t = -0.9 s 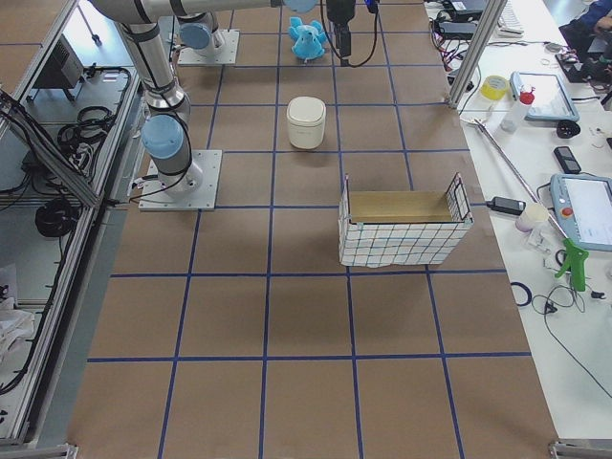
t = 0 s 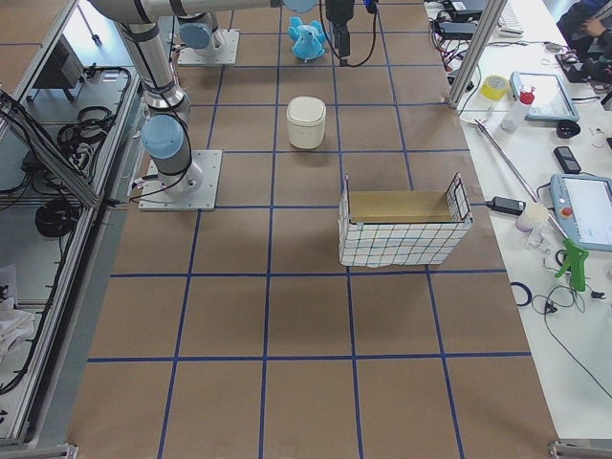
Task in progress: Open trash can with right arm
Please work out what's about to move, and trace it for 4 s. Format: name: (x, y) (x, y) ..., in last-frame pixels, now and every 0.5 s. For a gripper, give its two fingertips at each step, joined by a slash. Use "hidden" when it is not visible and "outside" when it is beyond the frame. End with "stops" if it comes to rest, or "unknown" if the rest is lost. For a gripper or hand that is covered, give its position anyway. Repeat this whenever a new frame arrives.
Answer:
black robot gripper: (342, 65)/(345, 65) (342, 65)/(345, 65) (341, 66)/(344, 66) (326, 87)/(329, 87) (315, 104)/(318, 104) (312, 110)/(315, 110) (318, 98)/(321, 98) (330, 72)/(333, 72) (331, 67)/(334, 67)

